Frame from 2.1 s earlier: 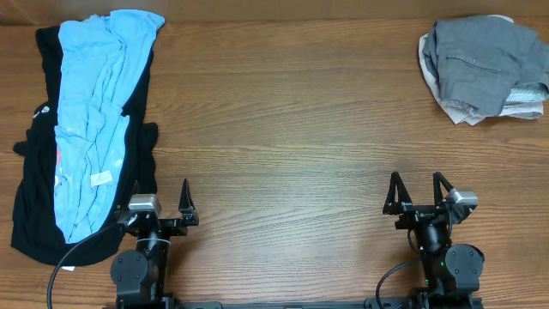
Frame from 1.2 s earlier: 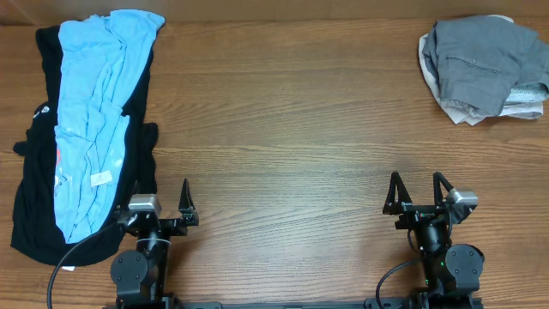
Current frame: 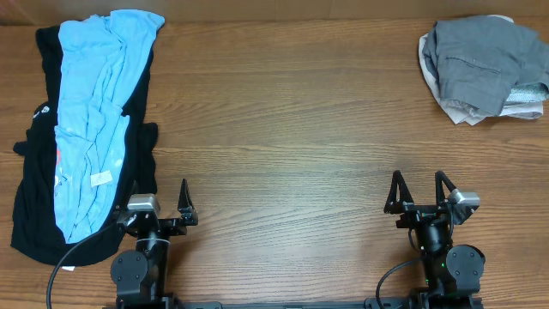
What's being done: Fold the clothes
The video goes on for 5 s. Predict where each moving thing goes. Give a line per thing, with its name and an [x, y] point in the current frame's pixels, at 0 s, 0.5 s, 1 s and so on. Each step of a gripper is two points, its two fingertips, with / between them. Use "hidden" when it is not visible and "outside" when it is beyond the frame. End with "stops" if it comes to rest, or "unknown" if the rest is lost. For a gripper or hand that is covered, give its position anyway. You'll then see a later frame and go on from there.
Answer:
robot's left gripper: [138, 183]/[183, 180] [138, 184]/[183, 181] [134, 175]/[181, 172] [145, 139]/[189, 136] [133, 90]/[178, 91] [66, 97]/[107, 86] [79, 117]/[113, 108] [88, 128]/[115, 122] [91, 127]/[111, 123] [97, 127]/[105, 125] [94, 86]/[94, 86]
robot's right gripper: [396, 173]/[437, 173] [395, 173]/[436, 173] [399, 164]/[442, 161] [391, 136]/[434, 139] [355, 112]/[387, 112] [339, 122]/[365, 123] [335, 124]/[358, 124] stops

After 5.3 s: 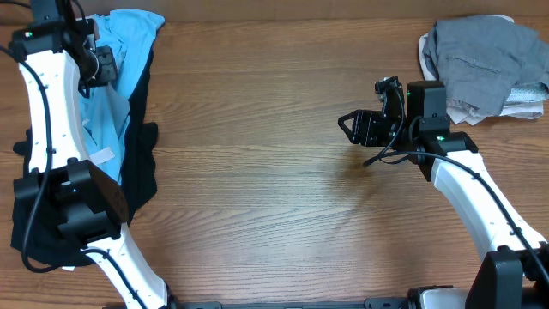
light blue T-shirt: [105, 101] [134, 79] [202, 67] [285, 76] [285, 81] [286, 83] [291, 83] [303, 75] [329, 78] [377, 121] [385, 135]
robot's left gripper: [105, 78]/[105, 78] [135, 7]/[135, 7] outside outside outside outside outside outside outside [61, 64]/[62, 64] [193, 35]/[195, 36]
robot's right gripper: [339, 122]/[359, 123] [335, 124]/[352, 124] [346, 122]/[364, 122] [344, 122]/[361, 121] [323, 108]/[339, 101] [319, 97]/[334, 88] [318, 92]/[318, 92] [388, 53]/[388, 53] [438, 43]/[439, 43] [472, 57]/[472, 57] [463, 58]/[463, 58]

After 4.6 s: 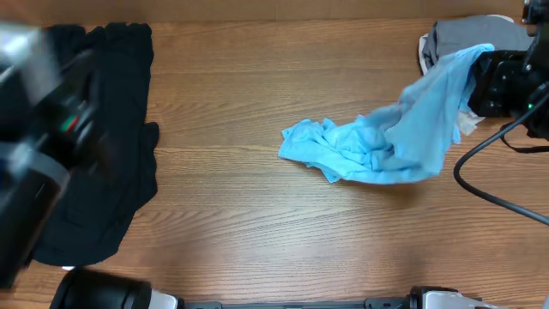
light blue T-shirt: [391, 135] [383, 136] [382, 135] [381, 135] [381, 135] [381, 134] [360, 115] [319, 92] [302, 127] [290, 138] [310, 53]
robot's left gripper: [93, 60]/[93, 60] [212, 46]/[219, 48] [256, 112]/[273, 114] [274, 144]/[291, 138] [282, 151]/[293, 147] [291, 147]/[291, 147] [242, 58]/[243, 58] [110, 12]/[111, 12] [43, 38]/[43, 38] [60, 27]/[60, 27] outside
robot's right gripper: [474, 59]/[474, 59] [459, 57]/[459, 57] [458, 54]/[458, 54] [455, 54]/[456, 54] [455, 54]/[456, 54] [455, 53]/[456, 54] [463, 53]/[463, 53] [520, 55]/[520, 55] outside outside outside

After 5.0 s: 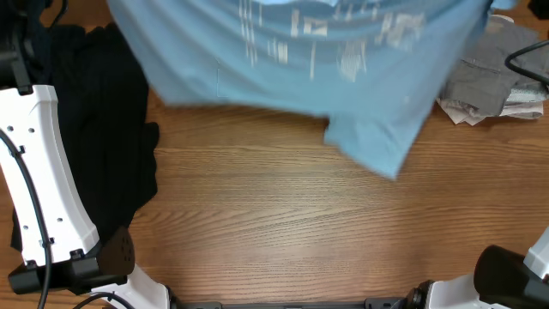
light blue T-shirt: [305, 58] [330, 53] [307, 113] [306, 127] [308, 134] [309, 135] stops
robot's left gripper: outside [115, 19]/[115, 18] [158, 81]/[159, 81] [168, 107]/[169, 107] [168, 107]/[168, 107] [167, 98]/[168, 98] stops
robot's right gripper: outside [489, 40]/[490, 40] [443, 116]/[443, 116] [438, 167]/[438, 167] [432, 185]/[444, 195] [419, 149]/[437, 160] [396, 132]/[417, 138] [360, 135]/[378, 138] [323, 139]/[341, 136] [353, 148]/[353, 148] [304, 207]/[318, 207]

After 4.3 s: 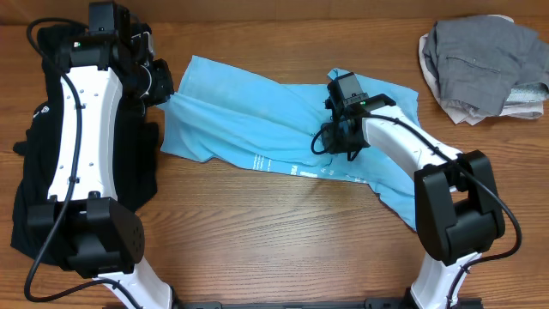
light blue T-shirt: [309, 135] [307, 137] [306, 140] [305, 142] [305, 142] [307, 137] [322, 116] [315, 109] [278, 123] [276, 167] [289, 171]
robot's left gripper: [167, 97]/[167, 96] [166, 96]/[166, 96] [166, 92]/[166, 92] [163, 92]/[163, 92] [163, 92]/[163, 92] [163, 93]/[163, 92] [140, 42]/[140, 42] [95, 2]/[96, 2] [49, 33]/[50, 33] [20, 83]/[20, 83] [67, 33]/[67, 33]
robot's right gripper: [332, 146]/[340, 145] [339, 184]/[339, 184] [355, 173]/[373, 178] [358, 174]/[370, 175] [364, 189]/[378, 190] [368, 193]/[371, 194] [424, 102]/[424, 102] [539, 52]/[539, 52] outside outside outside

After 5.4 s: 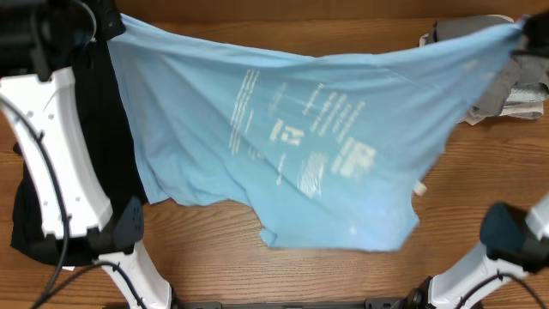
light blue T-shirt: [296, 129] [289, 128] [282, 127] stops
robot's left gripper: [104, 18]/[105, 18] [138, 15]/[138, 15] [159, 26]/[159, 26] [140, 36]/[175, 23] [107, 28]/[152, 11] [106, 43]/[157, 27] [110, 54]/[163, 40] [143, 117]/[190, 107] [178, 142]/[220, 137] [187, 152]/[225, 145] [190, 170]/[224, 162]
robot's right gripper: [521, 22]/[521, 23] [420, 10]/[420, 10] [386, 27]/[386, 27] [368, 30]/[402, 33] [396, 25]/[438, 36] [406, 9]/[449, 26] [396, 81]/[442, 97] [360, 137]/[402, 151] [353, 175]/[392, 191] [354, 172]/[391, 191] [365, 201]/[384, 214]

